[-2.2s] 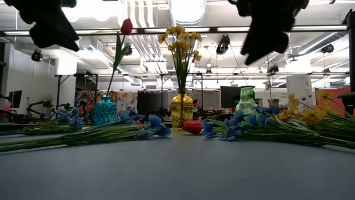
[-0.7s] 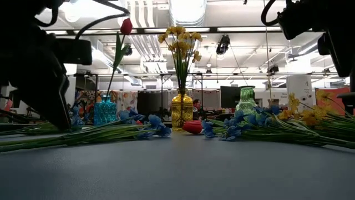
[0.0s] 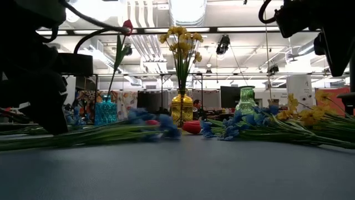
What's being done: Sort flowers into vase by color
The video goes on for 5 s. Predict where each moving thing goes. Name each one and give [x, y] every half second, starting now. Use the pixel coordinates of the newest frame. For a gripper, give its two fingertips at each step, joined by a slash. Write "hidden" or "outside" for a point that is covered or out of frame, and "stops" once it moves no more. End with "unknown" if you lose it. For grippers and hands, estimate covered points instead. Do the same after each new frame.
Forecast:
red tulip: [100, 130] [100, 97] [114, 25] [111, 13] [110, 12] [107, 20] [112, 27] [112, 30] [113, 33] [114, 36] [115, 41]
robot's left gripper: [64, 142]/[64, 142] [74, 97]/[74, 97] [111, 21]/[111, 21] outside outside [110, 4]/[110, 4] [115, 26]/[115, 26] [115, 31]/[115, 31] [115, 37]/[115, 37] [115, 43]/[115, 43] [117, 47]/[117, 47]
robot's right gripper: [338, 63]/[338, 74] [325, 65]/[324, 75] [245, 24]/[243, 38] outside/[196, 5] outside/[195, 8] outside/[195, 8] outside/[195, 6] stops

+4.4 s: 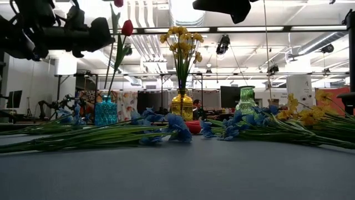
red tulip: [114, 34] [115, 40] [117, 46] [118, 50] [118, 54] [119, 61] [120, 68] stops
robot's left gripper: [115, 41]/[115, 41] [117, 47]/[117, 47] [118, 51]/[118, 51] [119, 54]/[119, 54] [119, 54]/[121, 53] [118, 53]/[122, 50] [110, 43]/[115, 40] [91, 8]/[96, 7] outside [75, 59]/[63, 56] [80, 100]/[63, 103]
robot's right gripper: outside/[193, 6] outside/[193, 6] outside/[193, 6] outside/[193, 6] outside/[193, 6] outside/[194, 7] outside/[194, 7] outside/[194, 7] outside outside outside

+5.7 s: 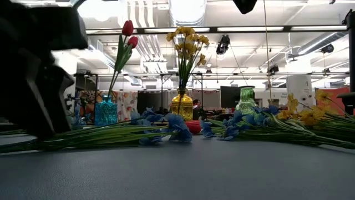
blue flower bunch: [118, 133] [117, 126] [118, 114] [70, 28] [102, 13] [143, 15] [156, 15] [158, 14] [221, 14] [244, 14] [245, 18]
robot's left gripper: [67, 136]/[51, 139] [60, 148]/[54, 150] [59, 125]/[58, 125] outside outside outside outside outside [153, 12]/[149, 0] [124, 1]/outside [118, 13]/[113, 5]
robot's right gripper: outside outside [236, 9]/[231, 26] [228, 18]/[223, 32] outside outside outside outside outside [233, 11]/[235, 12] [229, 25]/[230, 25]

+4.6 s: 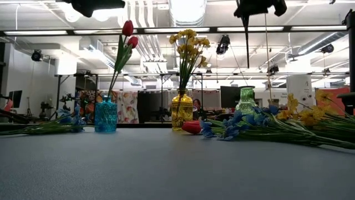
blue flower bunch: [245, 14] [245, 19] [245, 24] [245, 29] [244, 51] [243, 61] stops
robot's left gripper: [123, 3]/outside [117, 15]/[112, 7] [116, 18]/[112, 11] [116, 19]/[113, 13] [116, 20]/[113, 14] [114, 28]/[112, 21] [68, 73]/[69, 68] [33, 100]/[38, 104] [25, 118]/[31, 122] [28, 131]/[34, 134] [30, 134]/[34, 136]
robot's right gripper: [235, 16]/[236, 17] [228, 27]/[230, 27] [233, 37]/[235, 38] [236, 47]/[240, 48] [237, 53]/[245, 54] [243, 54]/[255, 59] [250, 57]/[261, 64] [251, 59]/[262, 67] stops

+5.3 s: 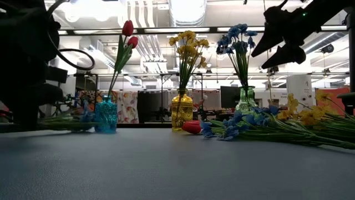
blue flower bunch: [60, 122] [103, 83] [108, 20] [141, 18] [174, 21] [178, 20] [176, 20] [235, 17] [260, 18] [267, 16] [264, 17]
robot's left gripper: [30, 128]/[31, 128] [67, 89]/[67, 89] [125, 1]/[125, 1] outside [184, 10]/[184, 10] [185, 8]/[185, 8] [182, 14]/[185, 6] [161, 35]/[163, 27] [137, 23]/[136, 15] [130, 17]/[132, 13] [129, 21]/[131, 18]
robot's right gripper: [252, 55]/[261, 66] [255, 50]/[262, 64] [245, 34]/[245, 52] [205, 2]/[206, 25] outside/[183, 4] outside outside [223, 10]/[223, 13] [255, 23]/[256, 25] [263, 23]/[265, 24] [258, 30]/[260, 31]

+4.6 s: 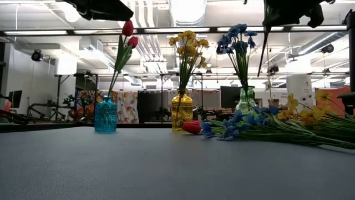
blue flower bunch: [268, 16] [263, 17] [259, 21] [254, 29] [254, 32] [252, 40] [251, 48] [252, 58] [254, 62] stops
robot's left gripper: [129, 18]/[132, 14] [129, 21]/[131, 18] [129, 22]/[131, 20] [129, 22]/[131, 20] [128, 23]/[131, 21] [128, 23]/[131, 21] [127, 27]/[129, 25] [127, 27]/[129, 25] [127, 27]/[129, 25] [127, 27]/[129, 25] [136, 17]/[134, 8]
robot's right gripper: [263, 24]/[265, 25] [256, 31]/[258, 31] [252, 31]/[254, 32] [247, 39]/[249, 40] [247, 41]/[249, 42] [243, 44]/[249, 45] [239, 44]/[249, 46] [243, 53]/[257, 56] [251, 46]/[266, 51] [254, 35]/[268, 41] [250, 14]/[263, 25]

